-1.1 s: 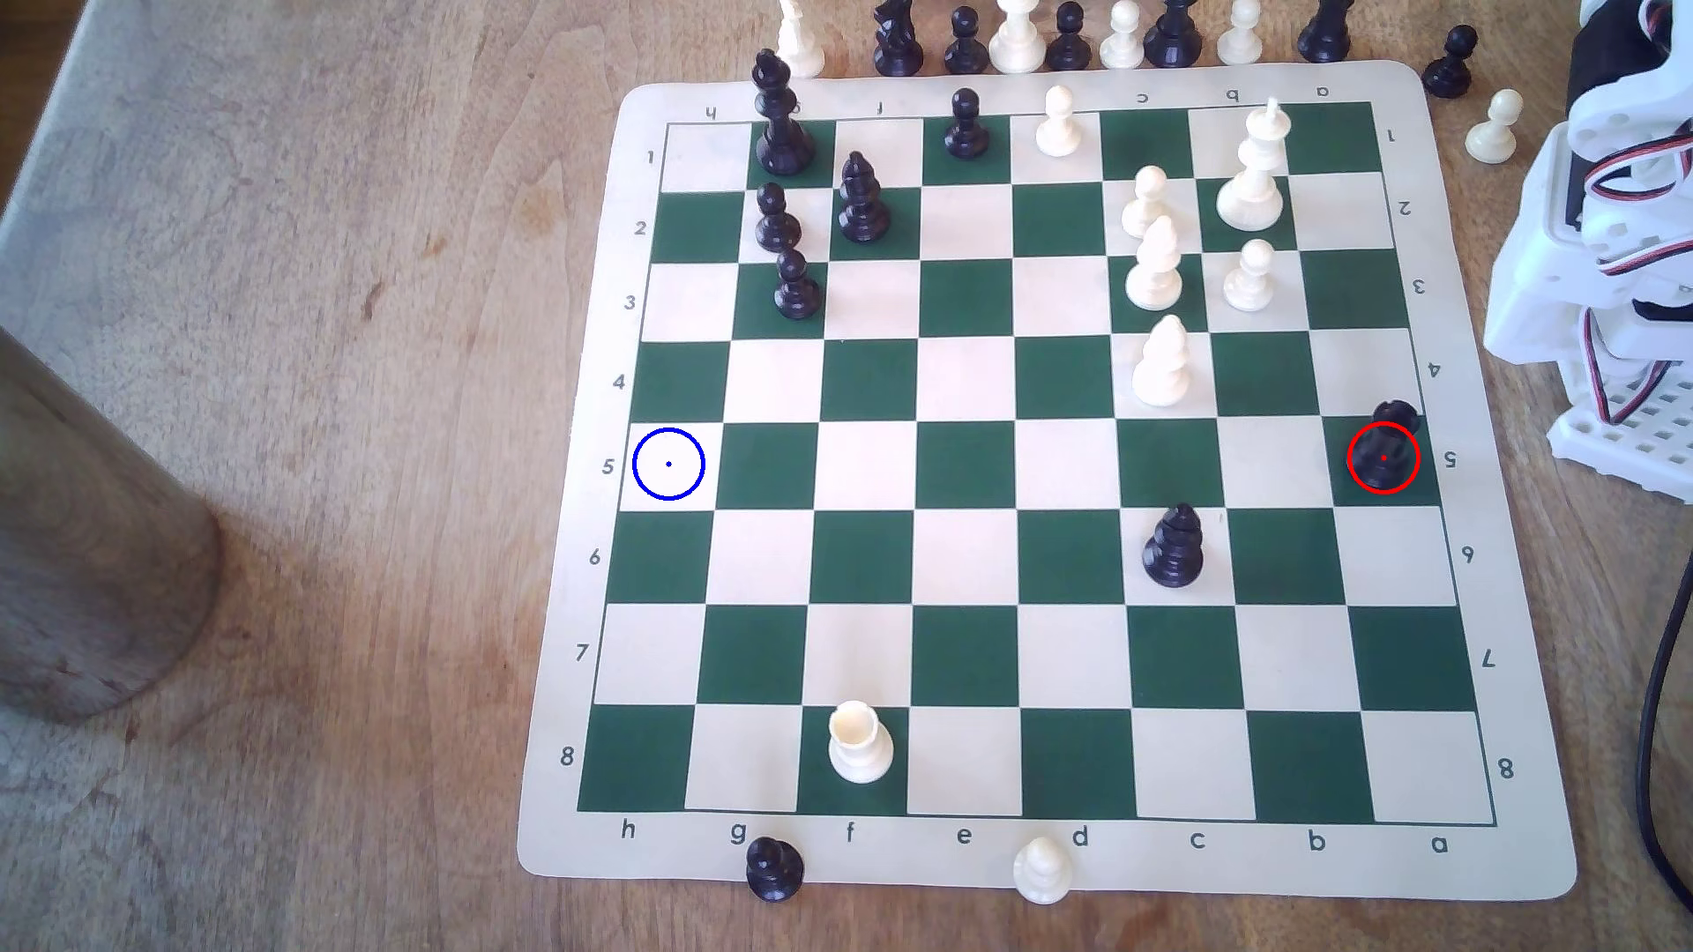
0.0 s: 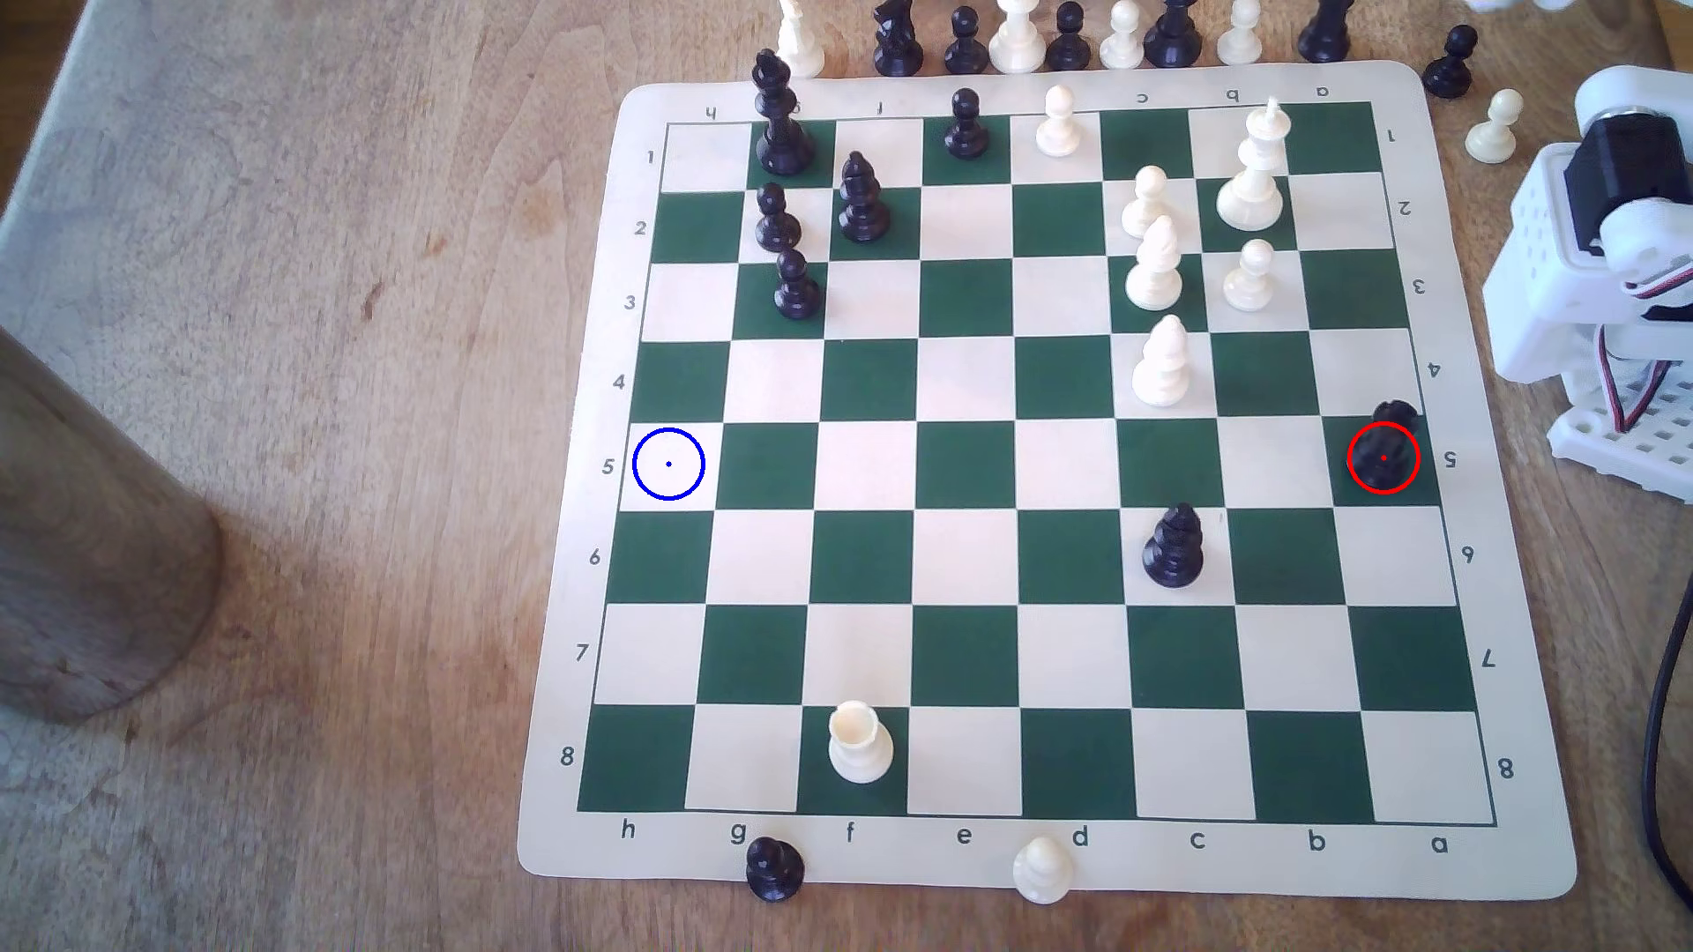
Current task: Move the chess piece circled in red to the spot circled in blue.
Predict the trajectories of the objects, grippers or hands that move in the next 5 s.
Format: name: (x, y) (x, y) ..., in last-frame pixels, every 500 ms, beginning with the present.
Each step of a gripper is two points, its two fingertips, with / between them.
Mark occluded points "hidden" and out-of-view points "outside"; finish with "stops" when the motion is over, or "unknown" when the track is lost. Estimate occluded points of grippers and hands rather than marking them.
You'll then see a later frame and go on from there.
black chess piece: (1386, 444) (1386, 444) (1386, 444) (1386, 444) (1386, 444) (1390, 431) (1306, 394) (1087, 370) (882, 368) (729, 370) (673, 398)
gripper: outside (1326, 240)/(1319, 205) (1382, 352)/(1379, 305) (1405, 417)/(1398, 367) (1387, 457)/(1380, 406) (1377, 464)/(1375, 448) (1336, 397)/(1335, 380) (1055, 409)/(1057, 392) (862, 378)/(867, 362) (708, 390)/(714, 376) (656, 412)/(663, 400)

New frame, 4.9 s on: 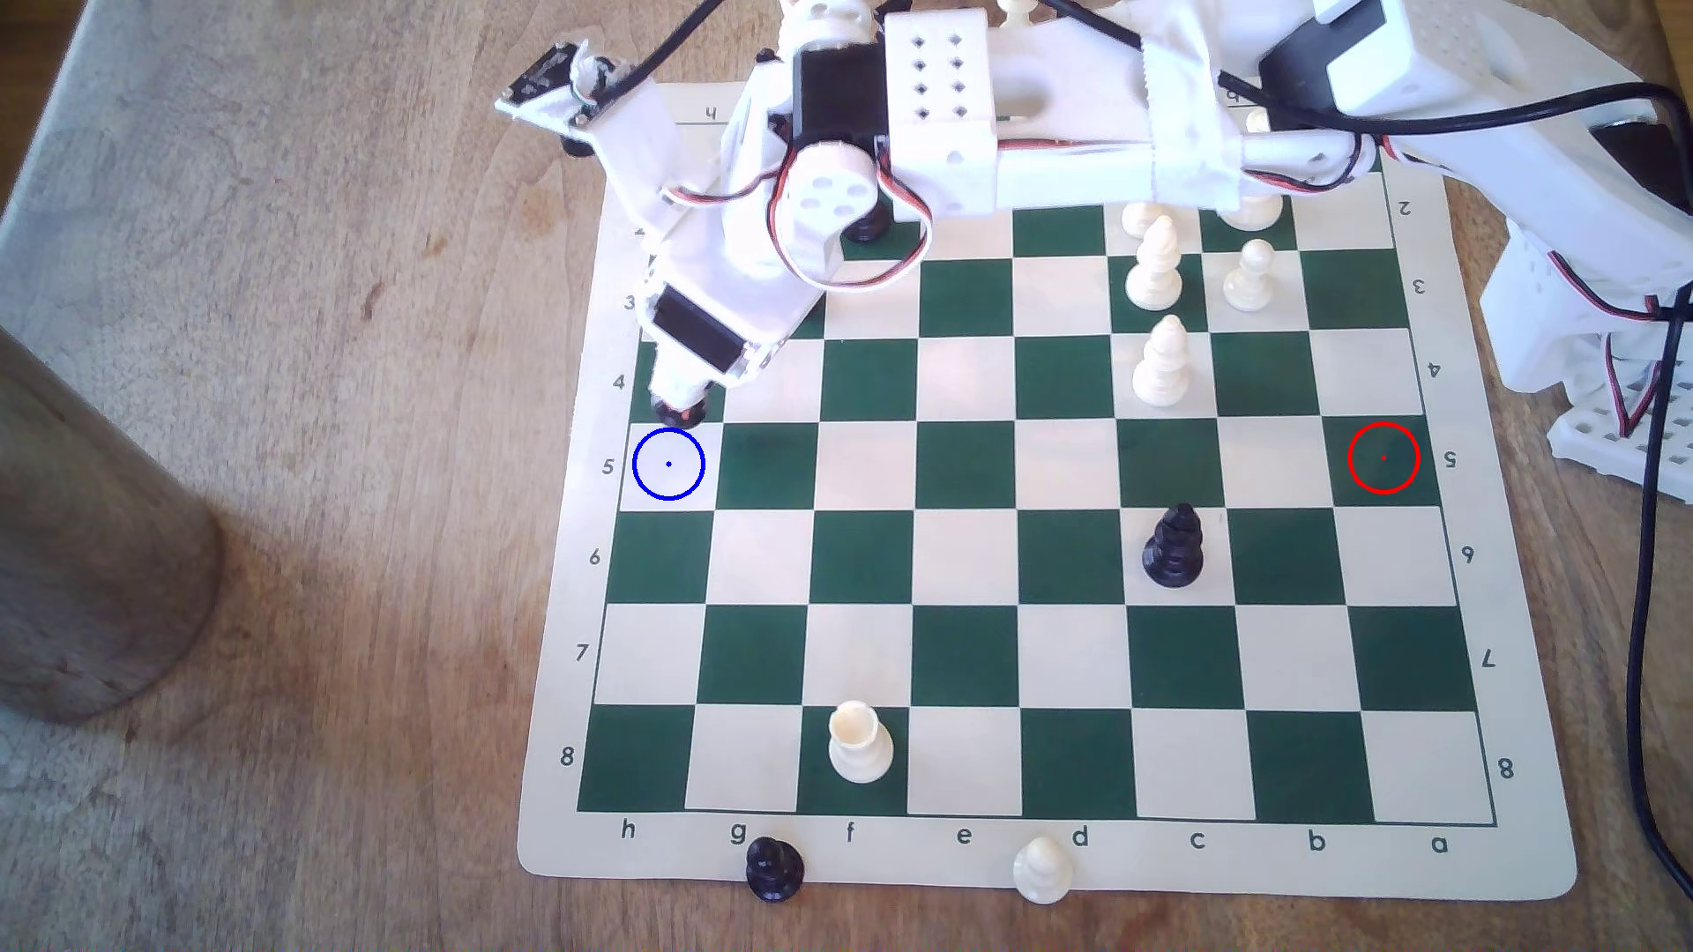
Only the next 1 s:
black chess piece: (674, 389) (669, 436) (657, 455)
gripper: (668, 405)/(675, 392) (668, 479)/(675, 465) (664, 477)/(670, 465)

